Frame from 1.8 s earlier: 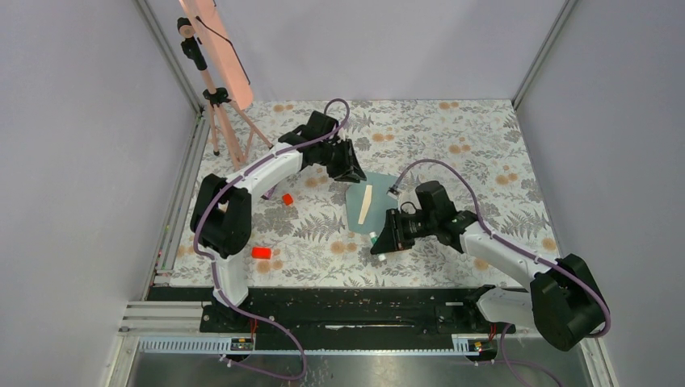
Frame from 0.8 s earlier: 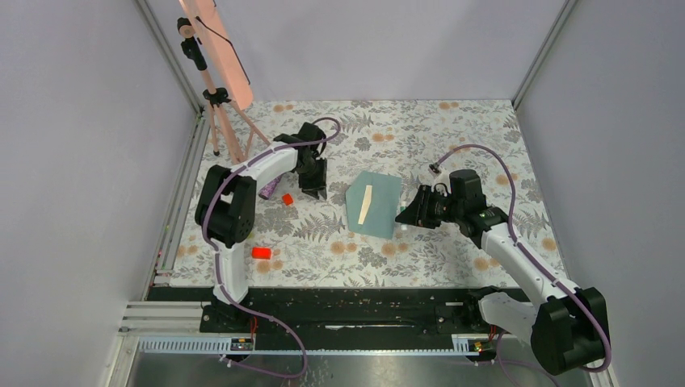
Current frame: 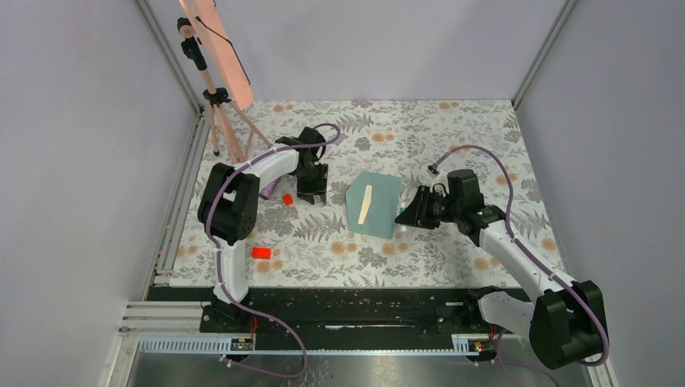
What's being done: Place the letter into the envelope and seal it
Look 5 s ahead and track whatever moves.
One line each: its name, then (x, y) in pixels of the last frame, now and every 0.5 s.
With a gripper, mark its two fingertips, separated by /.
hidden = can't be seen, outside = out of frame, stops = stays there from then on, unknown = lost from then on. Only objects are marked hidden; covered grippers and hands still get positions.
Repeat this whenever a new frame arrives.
green and white glue stick: (404, 217) (404, 217) (404, 217) (404, 217) (404, 217) (404, 209) (399, 187) (395, 165) (391, 149) (382, 145) (381, 144)
robot's left gripper: (314, 202)/(324, 202) (312, 202)/(325, 202) (315, 197)/(328, 196) (324, 179)/(335, 178) (348, 190)/(359, 190) (370, 183)/(380, 181) (371, 189)/(378, 187) (384, 172)/(385, 170) (389, 171)/(386, 168) (388, 168)/(384, 165) (387, 166)/(382, 163)
robot's right gripper: (397, 220)/(400, 221) (397, 220)/(400, 221) (397, 220)/(400, 221) (397, 220)/(400, 221) (397, 220)/(400, 221) (401, 211)/(405, 211) (397, 180)/(400, 180) (386, 155)/(389, 155) (381, 152)/(383, 152) (373, 148)/(374, 148) (368, 145)/(366, 146)

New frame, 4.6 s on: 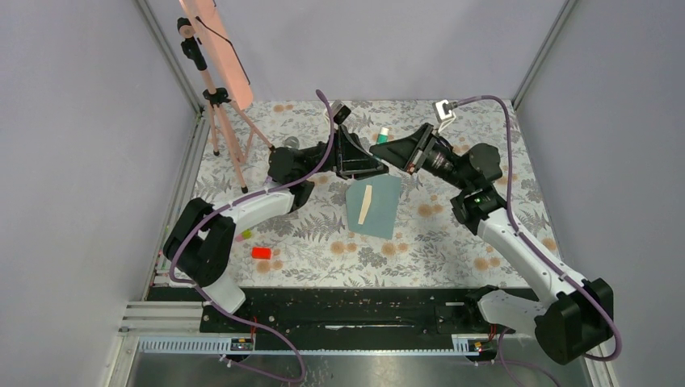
robot's left gripper: (388, 167)/(383, 164) (387, 166)/(382, 163) (384, 162)/(381, 160) (386, 163)/(384, 161) (395, 166)/(397, 166) (376, 178)/(390, 183) (365, 177)/(372, 184) (385, 172)/(379, 172) (387, 167)/(379, 164) (394, 165)/(390, 163) (393, 163)/(391, 162)

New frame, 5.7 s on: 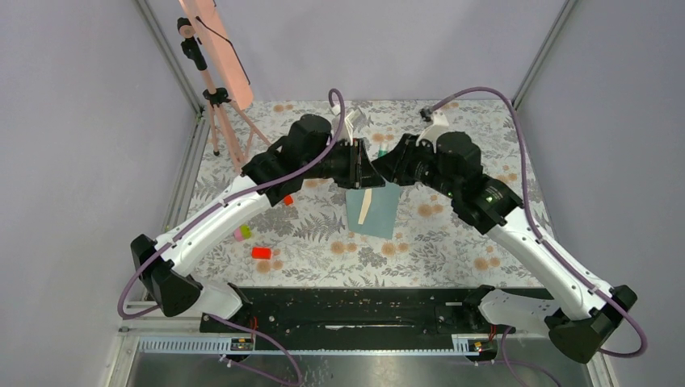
green and white glue stick: (382, 159) (382, 170) (375, 162) (372, 147) (371, 148) (367, 148) (371, 151) (378, 148) (370, 173) (371, 187) (374, 195)
robot's left gripper: (381, 182)/(385, 182) (361, 180)/(366, 181) (369, 175)/(362, 176) (371, 180)/(361, 180) (377, 174)/(368, 174) (373, 173)/(371, 173) (377, 175)/(374, 174) (385, 169)/(387, 168) (371, 196)/(379, 197) (348, 182)/(359, 183) (355, 163)/(364, 162)
robot's right gripper: (371, 163)/(376, 163) (373, 175)/(375, 172) (366, 166)/(365, 163) (365, 151)/(362, 149) (361, 154)/(358, 153) (358, 154)/(354, 152) (359, 157)/(359, 155) (367, 150)/(370, 148) (359, 177)/(362, 174) (368, 204)/(372, 200) (368, 202)/(371, 198)

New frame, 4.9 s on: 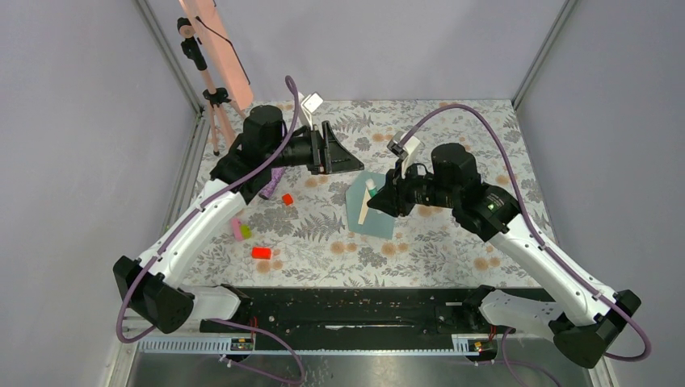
green and white glue stick: (374, 195) (375, 183) (379, 154) (383, 138) (373, 137) (366, 139) (363, 140) (366, 148) (360, 181) (363, 188) (364, 188)
robot's left gripper: (353, 165)/(363, 164) (360, 172)/(369, 171) (365, 173)/(364, 171) (366, 167)/(354, 165) (372, 164)/(361, 160) (370, 161)/(362, 159) (368, 161)/(364, 160) (370, 166)/(371, 165) (346, 171)/(354, 171) (357, 172)/(364, 172) (363, 178)/(367, 178)
robot's right gripper: (368, 202)/(371, 198) (368, 202)/(371, 198) (373, 160)/(375, 159) (375, 136)/(372, 136) (364, 140)/(361, 139) (355, 145)/(352, 145) (353, 146)/(350, 145) (355, 149)/(356, 148) (353, 189)/(355, 187) stops

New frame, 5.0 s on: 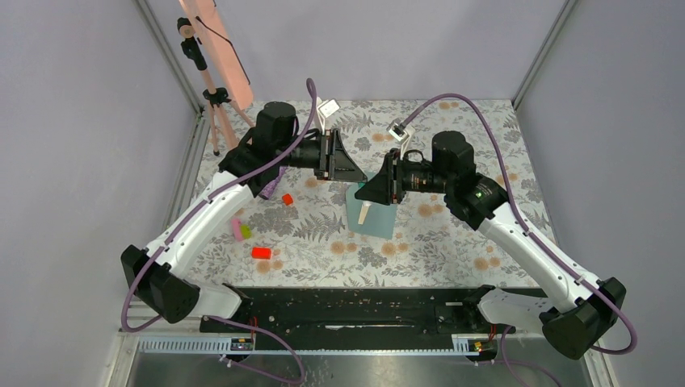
green and white glue stick: (364, 188) (366, 181) (364, 164) (365, 155) (364, 149) (362, 147) (362, 146) (369, 151) (395, 169) (415, 199) hidden
robot's left gripper: (363, 178)/(367, 178) (366, 179)/(367, 179) (359, 153)/(361, 150) (360, 147)/(361, 144) (360, 145)/(361, 141) (360, 145)/(362, 141) (360, 144)/(362, 140) (359, 143)/(360, 139) (345, 165)/(360, 148) (332, 195)/(358, 186) (346, 168)/(372, 164)
robot's right gripper: (355, 194)/(357, 191) (356, 195)/(360, 191) (378, 176)/(396, 174) (369, 155)/(379, 160) (363, 151)/(367, 156) (361, 144)/(362, 148) (361, 143)/(361, 147) (362, 143)/(361, 145) (392, 165)/(393, 167) (409, 194)/(414, 196) (412, 201)/(417, 203)

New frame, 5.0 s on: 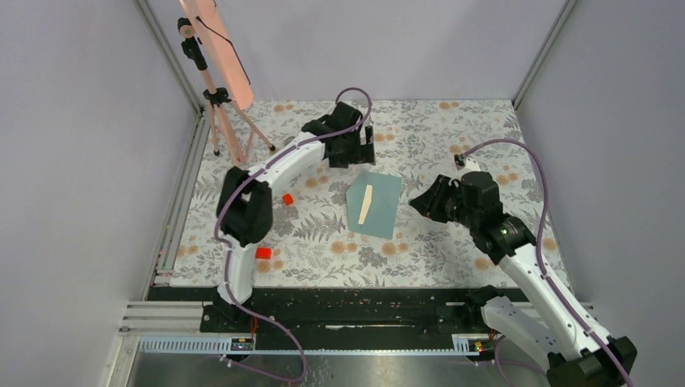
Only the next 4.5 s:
teal envelope: (374, 204) (376, 216) (379, 231) (381, 238) stops
robot's left gripper: (347, 166)/(373, 163) (369, 171)/(392, 169) (405, 207)/(426, 208) (380, 181)/(401, 180) (338, 229)/(360, 228) (336, 227)/(351, 227) (350, 233)/(353, 233) (349, 244)/(350, 244) stops
robot's right gripper: (412, 201)/(417, 203) (423, 203)/(428, 205) (428, 209)/(434, 210) (430, 218)/(436, 220) (404, 225)/(410, 226) (387, 227)/(394, 228) (379, 230)/(385, 231) (374, 234)/(380, 235) stops

